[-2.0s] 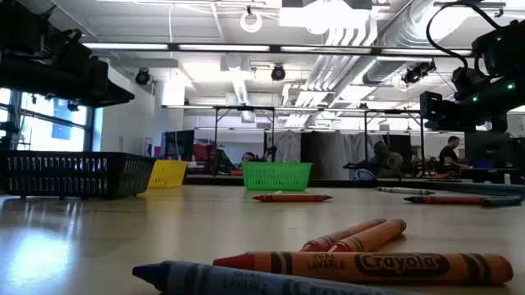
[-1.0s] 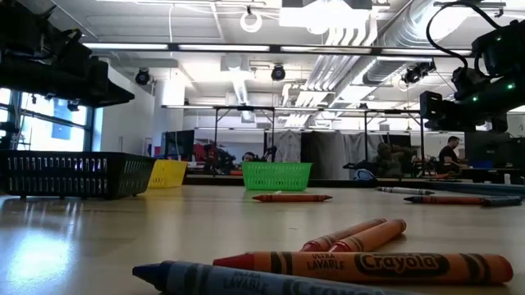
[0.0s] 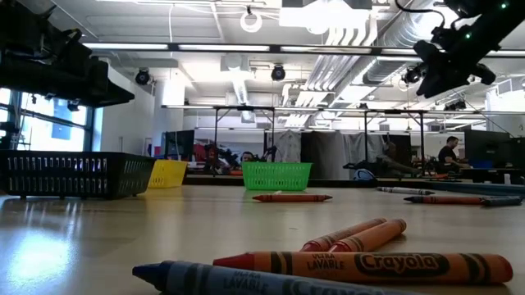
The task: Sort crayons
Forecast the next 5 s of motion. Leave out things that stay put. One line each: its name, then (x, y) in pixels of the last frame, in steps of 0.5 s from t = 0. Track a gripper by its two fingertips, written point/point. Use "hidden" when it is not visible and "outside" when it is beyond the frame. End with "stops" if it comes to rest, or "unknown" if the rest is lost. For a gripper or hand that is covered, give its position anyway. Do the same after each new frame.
green crayon: (402, 189) (402, 189) (402, 189) (402, 189) (402, 189) (402, 189) (402, 189) (402, 189) (402, 189) (398, 185) (365, 163)
robot's right gripper: (417, 97)/(423, 99) (420, 131)/(425, 132) (405, 156)/(412, 155) (396, 172)/(402, 171) (399, 184)/(406, 183) (401, 191)/(408, 189) (402, 192)/(409, 190) (402, 193)/(408, 191) (403, 193)/(404, 193) (399, 184)/(399, 184) (335, 149)/(335, 149)

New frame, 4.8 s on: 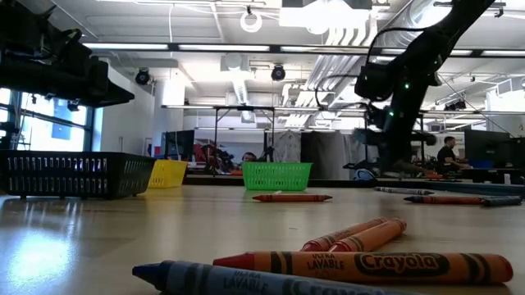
green crayon: (385, 173) (336, 148) (294, 136) (282, 143) (273, 149) hidden hidden hidden hidden hidden hidden
robot's right gripper: (378, 171)/(379, 171) (304, 112)/(304, 113) (288, 128)/(289, 128) (265, 145)/(265, 146) (266, 153)/(270, 154) (306, 130)/(311, 131) (393, 131)/(399, 127) (395, 175)/(401, 173) (394, 177)/(400, 175) (392, 174)/(399, 173) (396, 183)/(402, 181)

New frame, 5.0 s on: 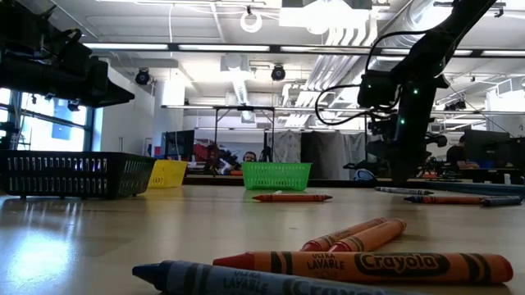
black crayon: hidden hidden hidden hidden (374, 189) (372, 189) (370, 189) (364, 189) (360, 189) (356, 183) (350, 172)
gray crayon: (404, 191) (401, 191) (394, 191) (386, 191) (380, 192) stops
robot's right gripper: (396, 183)/(402, 181) (399, 190)/(406, 189) (395, 190)/(401, 189) (386, 186)/(387, 186) (373, 180)/(373, 180) (357, 171)/(362, 172) (364, 177)/(372, 177) (355, 189)/(361, 188) (364, 194)/(370, 192) (367, 194)/(368, 193) (358, 177)/(358, 176)

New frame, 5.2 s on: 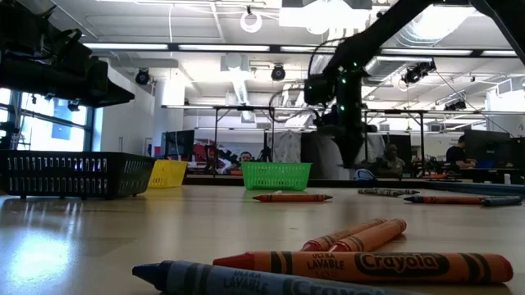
black crayon: (348, 167) (304, 137) (259, 107) (232, 87) (228, 84) (226, 79) (221, 70) (213, 60) (204, 48) (197, 37) (197, 34)
robot's left gripper: (130, 100)/(134, 98) (130, 100)/(134, 98) (130, 100)/(134, 98) (130, 100)/(134, 98) (135, 86)/(138, 80) (145, 65)/(144, 55) (169, 77)/(170, 69) (196, 64)/(197, 57) (197, 64)/(199, 57) (198, 55)/(200, 49) (201, 45)/(202, 38)
robot's right gripper: (347, 165)/(348, 165) (269, 114)/(270, 114) (230, 85)/(231, 86) (226, 81)/(227, 81) (225, 79)/(226, 80) (220, 74)/(221, 74) (218, 65)/(218, 66) (206, 49)/(207, 50) (201, 42)/(201, 43) (192, 29)/(193, 30) (191, 26)/(191, 27)

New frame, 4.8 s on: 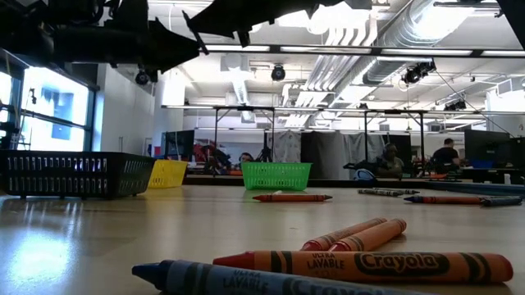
robot's left gripper: (200, 50)/(201, 43) (202, 43)/(202, 36) (202, 42)/(202, 35) (201, 41)/(202, 34) (201, 37)/(201, 37) (201, 35)/(201, 35) stops

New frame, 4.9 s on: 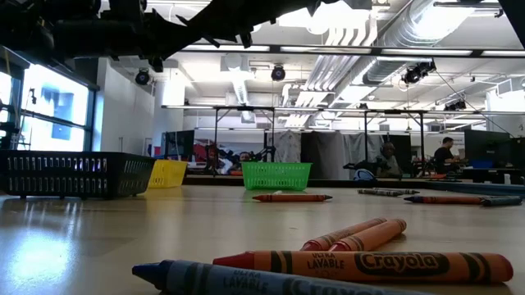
black crayon: (198, 30) hidden hidden hidden (199, 192) (199, 192) (196, 192) (193, 191) (193, 176) (180, 127) (148, 138)
robot's left gripper: (201, 32)/(201, 32) (201, 31)/(201, 30) (201, 34)/(201, 28) (202, 46)/(202, 45) (197, 97)/(197, 94) (198, 157)/(199, 156) (199, 191)/(199, 192) (195, 199)/(195, 199) (215, 170)/(215, 170) (182, 114)/(182, 114) (157, 144)/(157, 144)
robot's right gripper: (191, 30)/(196, 37) (191, 30)/(196, 37) (191, 30)/(195, 36) (205, 49)/(205, 49) (292, 134)/(292, 134) (323, 131)/(323, 131) (353, 92)/(353, 92) (369, 49)/(369, 49) (370, 17)/(371, 17) (374, 16)/(374, 16) (376, 10)/(376, 11)

